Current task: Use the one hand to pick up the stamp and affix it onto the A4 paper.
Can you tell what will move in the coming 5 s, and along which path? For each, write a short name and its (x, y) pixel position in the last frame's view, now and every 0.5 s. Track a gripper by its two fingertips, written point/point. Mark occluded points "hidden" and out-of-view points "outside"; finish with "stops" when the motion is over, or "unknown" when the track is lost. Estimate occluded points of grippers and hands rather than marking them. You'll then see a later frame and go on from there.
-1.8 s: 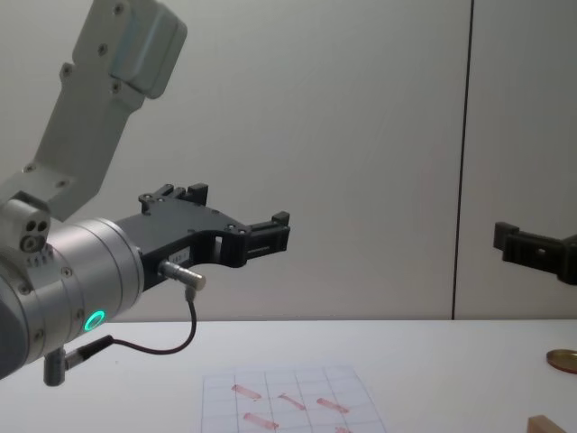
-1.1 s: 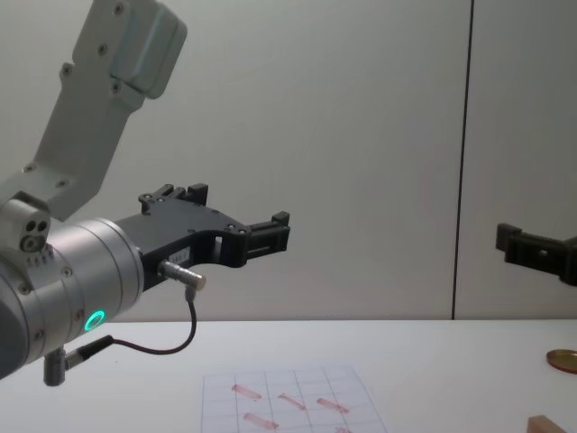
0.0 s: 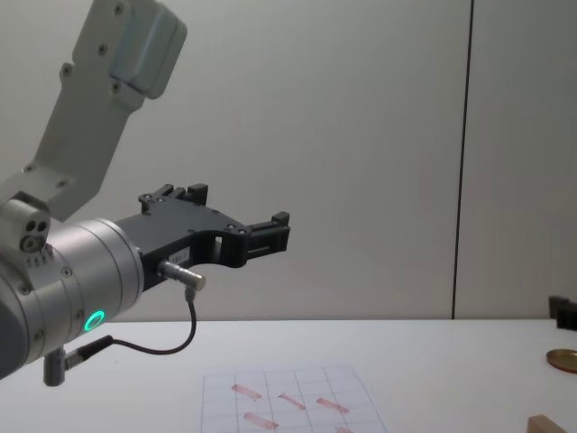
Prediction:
wooden stamp: (545, 428) (545, 428) (545, 428) (545, 428) (546, 428) (547, 428) (541, 404) (533, 373) (498, 333) (434, 342) (390, 359)
robot's right gripper: (550, 306)/outside (534, 354)/outside (529, 399)/outside (526, 425)/outside (540, 431)/(575, 420) outside/(565, 431) outside (540, 391)/(554, 386) (503, 319)/(516, 313) (432, 332)/(444, 325) (386, 353)/(397, 344)

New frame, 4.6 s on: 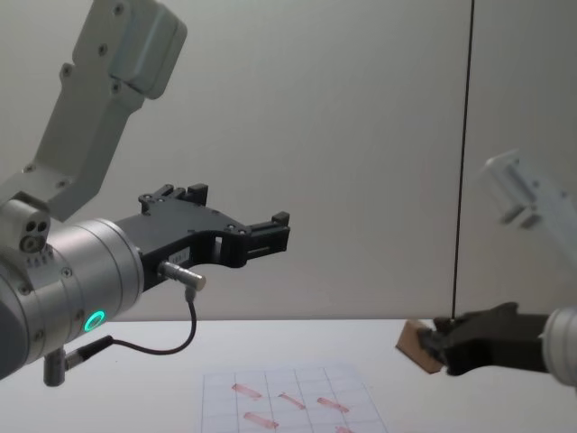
wooden stamp: (421, 346) (382, 363) (356, 382) (353, 393) (350, 404) (349, 410) (347, 409) (342, 406) (340, 368) (351, 323) (397, 316)
robot's right gripper: (420, 338)/(432, 331) (380, 355)/(391, 346) (353, 375)/(363, 365) (343, 395)/(353, 385) (346, 403)/(356, 393) (349, 409)/(358, 398) (346, 407)/(355, 396) (338, 405)/(347, 394) (336, 370)/(345, 361) (343, 312)/(354, 303) (386, 300)/(397, 291)

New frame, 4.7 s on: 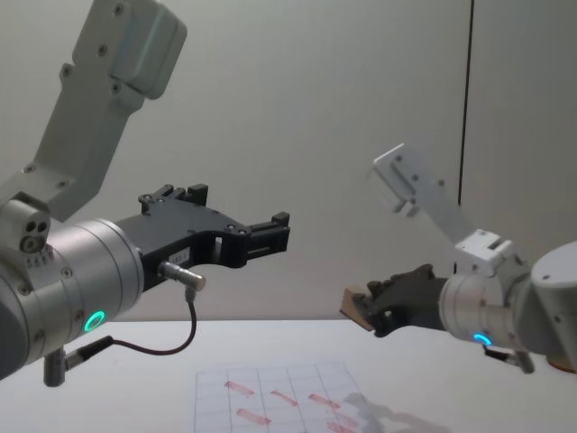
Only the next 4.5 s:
wooden stamp: (359, 309) (423, 321) (488, 340) (533, 386) (558, 423) (561, 427) (559, 425) (556, 428) stops
robot's right gripper: (357, 302)/(367, 293) (412, 303)/(423, 294) (485, 330)/(497, 322) (543, 387)/(556, 377) (563, 430)/(575, 420) outside (565, 427)/outside outside/(568, 423) (524, 431)/(569, 399) (533, 388)/outside

